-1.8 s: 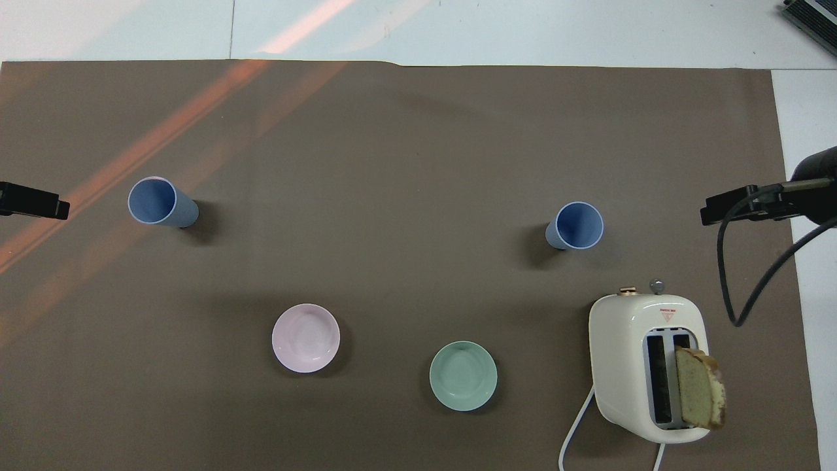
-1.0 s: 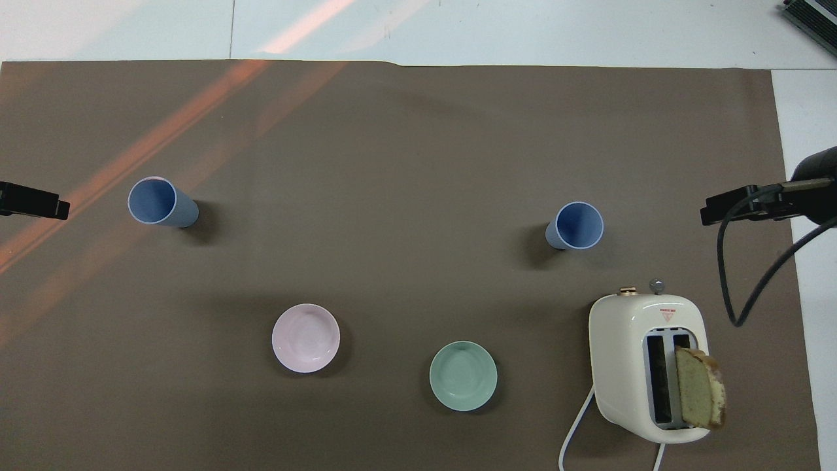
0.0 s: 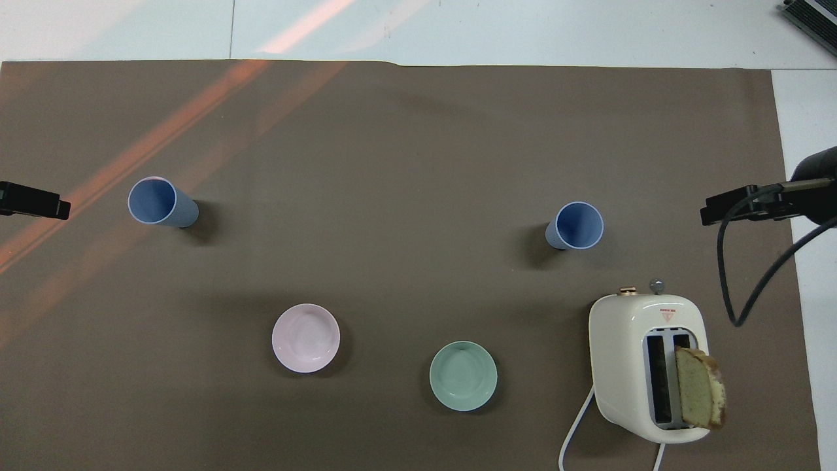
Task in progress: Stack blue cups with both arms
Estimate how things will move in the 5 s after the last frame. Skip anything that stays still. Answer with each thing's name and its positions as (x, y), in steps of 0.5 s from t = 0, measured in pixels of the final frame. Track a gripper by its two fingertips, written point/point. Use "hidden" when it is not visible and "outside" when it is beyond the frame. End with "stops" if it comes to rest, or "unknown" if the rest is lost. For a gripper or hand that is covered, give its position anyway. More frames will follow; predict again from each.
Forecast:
blue cup: (162, 203) (162, 203) (162, 203) (162, 203) (162, 203) (163, 203) (167, 201) (219, 202) (337, 212) (401, 235) (399, 239)
robot's left gripper: (58, 209)/outside (58, 207)/outside (60, 205)/outside (88, 172)/(26, 166) (129, 178)/(79, 173) (151, 197)/(118, 193) (144, 202)/(141, 202) (202, 193)/(200, 193) (321, 213)/(319, 213) (381, 235)/(379, 235) (394, 233)/(362, 236)

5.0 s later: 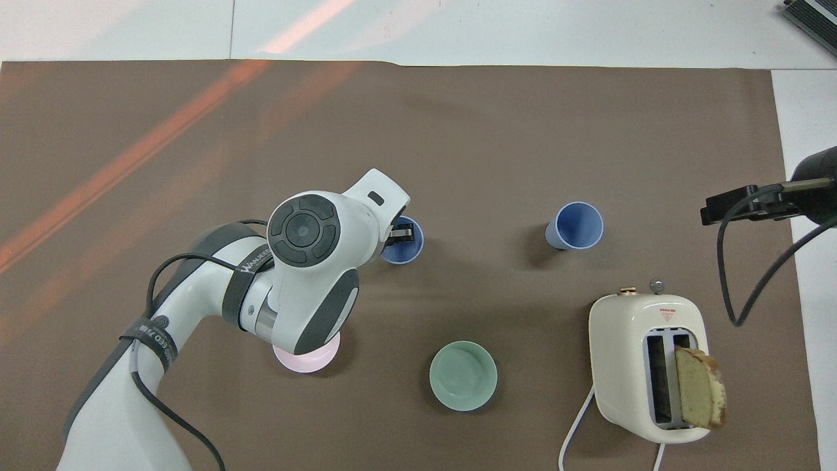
blue cup: (574, 226) (574, 226) (574, 226) (574, 226) (574, 226) (574, 226) (574, 226) (573, 224) (553, 208) (487, 207) (403, 223)
robot's left gripper: (394, 233)/(362, 236) (364, 225)/(312, 230) (228, 219)/(169, 219) (96, 206)/(29, 203) (56, 206)/outside stops
robot's right gripper: (773, 212)/(706, 216) (773, 212)/(706, 216) (773, 212)/(706, 216) (771, 212)/(705, 217) (723, 215)/(663, 220) (658, 219)/(607, 224) (630, 221)/(583, 225) (597, 225)/(589, 226) (581, 202)/(578, 202) (497, 199)/(495, 200) (433, 222)/(430, 223)

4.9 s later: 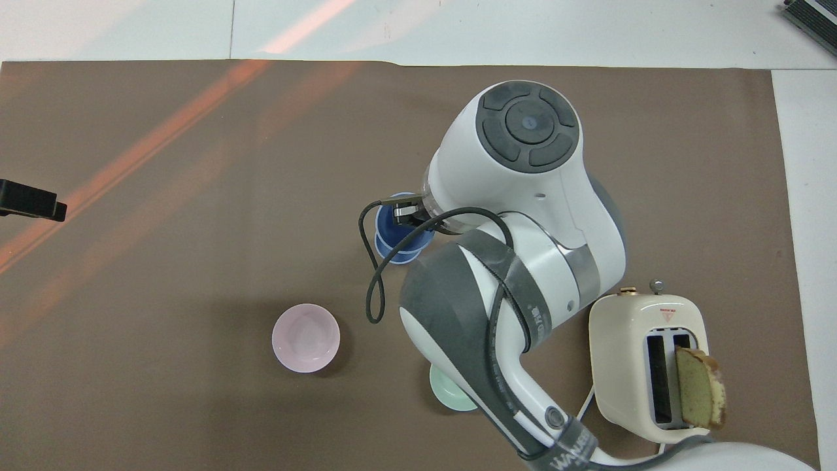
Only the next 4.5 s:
robot's right gripper: (435, 222)/(432, 222) (425, 217)/(422, 217) (427, 227)/(424, 227) (431, 224)/(413, 224) (461, 215)/(406, 217) (546, 196)/(483, 198) (691, 187)/(620, 187) (777, 183)/(705, 182) (775, 195)/(706, 197) (774, 197)/(705, 198)

